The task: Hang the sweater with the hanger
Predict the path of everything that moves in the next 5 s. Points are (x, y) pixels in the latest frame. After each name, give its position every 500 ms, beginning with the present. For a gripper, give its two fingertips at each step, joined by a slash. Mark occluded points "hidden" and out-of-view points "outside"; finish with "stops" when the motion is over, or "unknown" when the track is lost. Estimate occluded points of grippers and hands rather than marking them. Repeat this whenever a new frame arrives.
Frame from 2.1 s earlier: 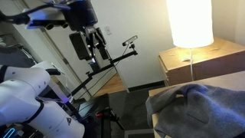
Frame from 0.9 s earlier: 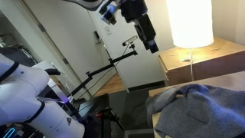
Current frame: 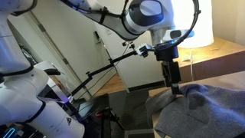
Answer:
gray sweater: (205, 115) (205, 115) (205, 115) (205, 115) (206, 116) (207, 115) (207, 113) (202, 112) (199, 116) stops
gripper: (176, 93)/(169, 87) (173, 95)/(168, 87) (174, 96)/(169, 87) (188, 109)/(181, 96) (200, 117)/(193, 103) (205, 106)/(202, 101) (197, 90)/(197, 89) (179, 84)/(178, 84) (172, 94)/(170, 92) (187, 114)/(178, 101) (194, 124)/(182, 101)

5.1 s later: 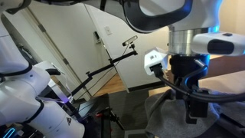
black clothes hanger: (234, 111) (234, 111) (234, 111) hidden hidden hidden hidden hidden (234, 111) (231, 110) (220, 106)
gripper: (192, 123)/(180, 100) (182, 114)/(172, 95) (189, 116)/(177, 96) (205, 118)/(189, 94) (198, 116)/(184, 95) (205, 119)/(191, 98) (223, 124)/(206, 98) (216, 127)/(202, 103) (211, 121)/(202, 105) (204, 104)/(202, 101) (184, 90)/(183, 89)

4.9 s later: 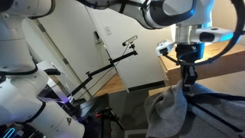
gray sweater: (198, 116) (195, 115) (194, 118) (194, 121) (193, 123) (193, 123) (193, 123) (193, 123) (193, 123) (193, 123) (194, 119)
black clothes hanger: (222, 106) (210, 103) (206, 104) (202, 105) (199, 106) (199, 106) (199, 106) (199, 106) (199, 106) (199, 105) (203, 99)
gripper: (186, 91)/(186, 90) (166, 84)/(166, 83) (152, 78)/(152, 78) (153, 78)/(153, 76) (161, 87)/(161, 82) (184, 121)/(178, 107) (188, 120)/(180, 107) (185, 113)/(175, 103) (181, 114)/(173, 104) (178, 113)/(175, 108) (183, 109)/(181, 106)

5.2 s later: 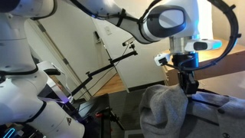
gray sweater: (194, 118) (195, 112) (196, 112) (196, 117) (195, 128) stops
black clothes hanger: (205, 97) (207, 86) (213, 87) (213, 96) (208, 111) stops
gripper: (189, 102)/(187, 100) (195, 88)/(194, 86) (195, 83)/(195, 81) (208, 87)/(210, 84) (241, 98)/(243, 97) (199, 114)/(209, 104) (196, 113)/(207, 100) (185, 92)/(192, 81) (185, 86)/(182, 76) (193, 101)/(182, 89) (198, 109)/(182, 96)

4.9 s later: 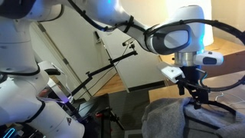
gray sweater: (195, 128) (195, 128) (195, 128) (195, 128) (195, 128) (195, 128) (195, 128) (195, 128) (195, 127) (194, 124) (199, 119)
black clothes hanger: (208, 111) (208, 111) (208, 111) (208, 111) (208, 111) (208, 111) (208, 111) (208, 111) (207, 110) (204, 105) (213, 95)
gripper: (197, 108)/(183, 95) (197, 105)/(182, 94) (195, 100)/(182, 89) (194, 103)/(181, 92) (191, 99)/(178, 89) (196, 96)/(184, 87) (217, 107)/(204, 95) (220, 110)/(207, 97) (209, 110)/(199, 99) (205, 103)/(201, 98) (212, 92)/(209, 89)

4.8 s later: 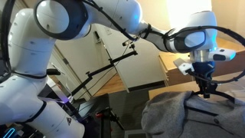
gray sweater: (197, 122) (202, 115) (203, 111) (209, 100) (216, 94) (220, 89) (221, 85) (222, 82) stops
black clothes hanger: (208, 101) (221, 87) (221, 80) (228, 69) (238, 61) (243, 57) hidden hidden hidden hidden hidden
gripper: (207, 98)/(204, 95) (220, 83)/(216, 80) (218, 75)/(215, 71) (224, 60)/(220, 55) (243, 48)/(240, 42) outside outside outside outside outside outside

